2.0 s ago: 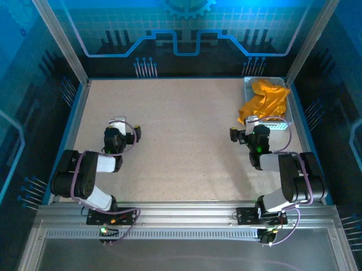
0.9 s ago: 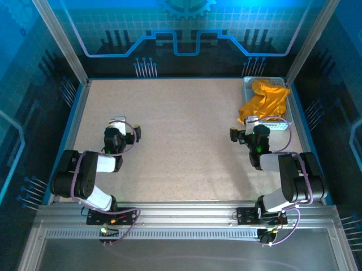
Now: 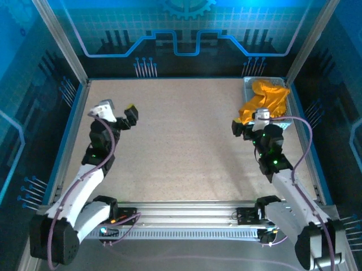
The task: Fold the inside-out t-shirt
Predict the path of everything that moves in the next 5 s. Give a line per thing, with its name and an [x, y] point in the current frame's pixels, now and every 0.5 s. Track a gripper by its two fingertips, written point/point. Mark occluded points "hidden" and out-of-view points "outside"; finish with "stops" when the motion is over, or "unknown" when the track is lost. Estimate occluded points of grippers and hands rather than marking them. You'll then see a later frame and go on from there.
orange t-shirt: [265, 102] [265, 102] [265, 102] [264, 102] [264, 99] [248, 92] [218, 96] [200, 115] [183, 134] [176, 141] [175, 141]
robot's left gripper: [111, 109]/[131, 105] [112, 123]/[128, 113] [138, 127]/[155, 122] [139, 124]/[156, 120] [140, 123]/[157, 119] [141, 123]/[158, 119] [136, 122]/[153, 119] [143, 139]/[160, 137] [171, 151]/[188, 155] [170, 150]/[176, 151] [140, 152]/[140, 152]
robot's right gripper: [237, 119]/[258, 116] [255, 105]/[271, 112] [262, 102]/[276, 111] [269, 104]/[278, 110] [272, 99]/[272, 100] [251, 65]/[252, 65] [199, 74]/[199, 74] [172, 129]/[177, 128] [194, 121]/[205, 120] [200, 132]/[210, 131] [182, 135]/[192, 133]

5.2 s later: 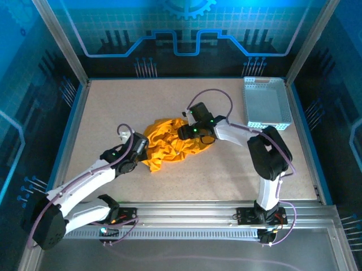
orange t-shirt: [175, 141] [173, 137] [171, 133] [177, 160] [179, 163] [179, 163] [178, 152] [177, 142] [174, 138] [174, 148] [174, 154]
robot's left gripper: [137, 150]/[137, 150] [133, 148]/[134, 148] [118, 133]/[118, 133] [125, 135]/[125, 135] [120, 152]/[120, 152] [121, 152]/[121, 152] [123, 151]/[123, 151] [117, 132]/[117, 132] [105, 106]/[105, 106] [134, 110]/[134, 110] [128, 122]/[128, 122]
robot's right gripper: [180, 134]/[188, 132] [187, 134]/[188, 133] [203, 116]/[203, 116] [195, 148]/[202, 143] [195, 152]/[203, 148] [188, 152]/[192, 150] [187, 152]/[191, 150] [205, 126]/[205, 126] [227, 111]/[227, 111] [210, 117]/[210, 117] [172, 139]/[184, 129]

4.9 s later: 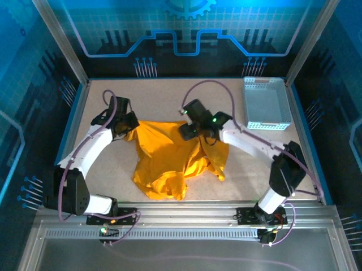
orange t-shirt: [175, 155] [171, 152] [171, 147] [174, 132] [174, 132] [175, 131] [180, 129] [188, 130] stops
robot's left gripper: [132, 124]/[132, 123] [120, 123]/[120, 123] [118, 124]/[118, 124] [119, 129]/[119, 129] [120, 130]/[120, 130] [120, 130]/[120, 129] [134, 127]/[134, 127] [133, 134]/[143, 131] [155, 144]/[165, 144] [165, 142]/[175, 142] [167, 141]/[172, 141]
robot's right gripper: [185, 131]/[197, 124] [149, 181]/[158, 168] [163, 174]/[169, 168] [168, 163]/[175, 153] [169, 171]/[173, 164] [175, 166]/[175, 166] [215, 138]/[215, 138] [225, 139]/[225, 139] stops

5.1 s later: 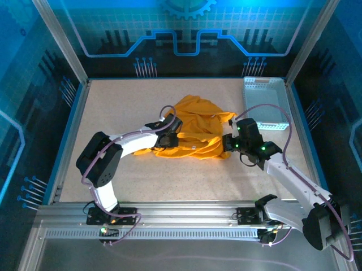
orange t-shirt: [188, 130] [188, 129] [187, 130] [186, 131] [186, 136] [187, 141] [188, 135] stops
robot's left gripper: [168, 142]/[172, 142] [166, 135]/[166, 135] [142, 101]/[143, 101] [112, 83]/[112, 83] [154, 66]/[154, 66] [166, 83]/[166, 83] [152, 78]/[168, 76] [137, 95]/[158, 93] [146, 130]/[168, 132] [163, 170]/[180, 179] [172, 180]/[182, 186]
robot's right gripper: [224, 139]/[225, 139] [225, 138]/[225, 138] [234, 106]/[234, 105] [257, 91]/[257, 91] [220, 72]/[221, 72] [209, 81]/[209, 81] [207, 77]/[221, 74] [213, 80]/[229, 76] [221, 121]/[240, 116] [225, 150]/[242, 148] [223, 152]/[240, 152]

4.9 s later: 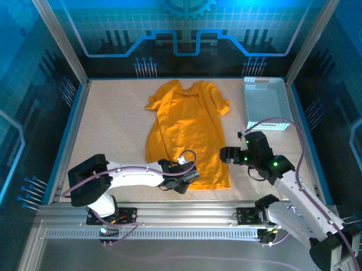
robot's left gripper: [171, 179]/[183, 185] [176, 182]/[180, 184] [179, 180]/[179, 180] [185, 160]/[185, 160] [189, 145]/[190, 145] [190, 144]/[190, 144] [190, 145]/[190, 145] [177, 156]/[188, 162] [180, 162]/[190, 174] [186, 155]/[195, 164] [184, 159]/[194, 170]
robot's right gripper: [223, 152]/[240, 152] [221, 152]/[238, 153] [221, 152]/[238, 152] [208, 163]/[224, 159] [184, 182]/[194, 175] [187, 171]/[196, 166] [200, 159]/[210, 157] [202, 164]/[214, 162] [209, 159]/[220, 158] [209, 163]/[220, 161] [208, 163]/[220, 162]

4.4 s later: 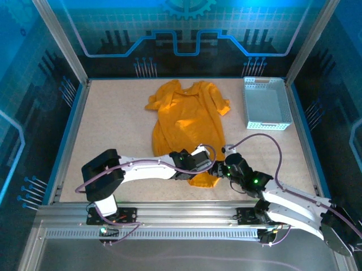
orange t-shirt: [189, 130] [189, 130] [189, 130] [190, 130] [190, 130] [191, 128] [193, 125] [194, 125] [194, 125] [197, 124] [199, 124]
robot's left gripper: [184, 156]/[194, 166] [185, 158]/[195, 169] [185, 163]/[190, 167] [192, 154]/[193, 154] [192, 144]/[193, 144] [190, 142]/[191, 142] [192, 135]/[192, 135] [201, 135]/[201, 135] [201, 139]/[201, 139] [198, 131]/[198, 131] [203, 122]/[203, 122]
robot's right gripper: [209, 162]/[220, 161] [209, 163]/[220, 162] [208, 163]/[220, 162] [203, 167]/[214, 164] [186, 171]/[196, 166] [198, 154]/[207, 151] [207, 138]/[218, 136] [197, 157]/[208, 153] [194, 145]/[205, 141] [193, 146]/[204, 142] [187, 152]/[198, 147]

